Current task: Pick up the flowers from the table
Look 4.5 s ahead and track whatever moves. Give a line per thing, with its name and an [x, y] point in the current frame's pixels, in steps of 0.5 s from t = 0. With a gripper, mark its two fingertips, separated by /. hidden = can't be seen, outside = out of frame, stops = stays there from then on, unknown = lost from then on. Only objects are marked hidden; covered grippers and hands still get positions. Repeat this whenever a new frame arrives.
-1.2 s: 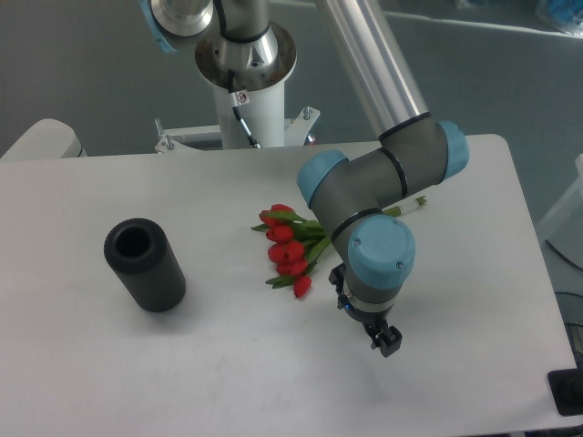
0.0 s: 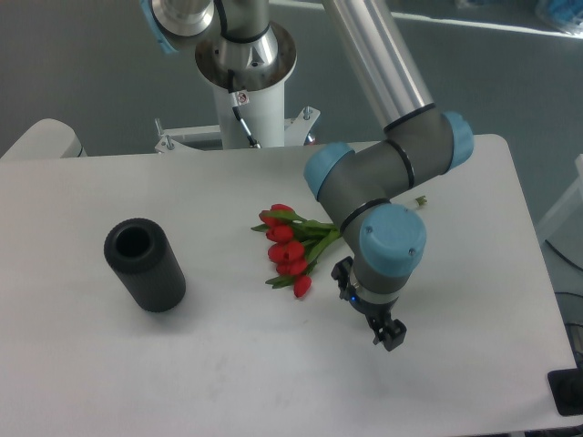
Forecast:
red tulip bouquet: [312, 239] [312, 239] [312, 239] [310, 235] [309, 231] [308, 227] [315, 230] [332, 245] [339, 297] [342, 333]
gripper: [376, 341]/[345, 299] [384, 301]/[358, 259] [380, 263]/[360, 221] [354, 238]/[336, 198] [336, 240]/[319, 204] [329, 232]/[322, 218] [334, 230]/[332, 225] [354, 241]/[352, 237] [357, 288]/[355, 285] [356, 323]/[354, 321]

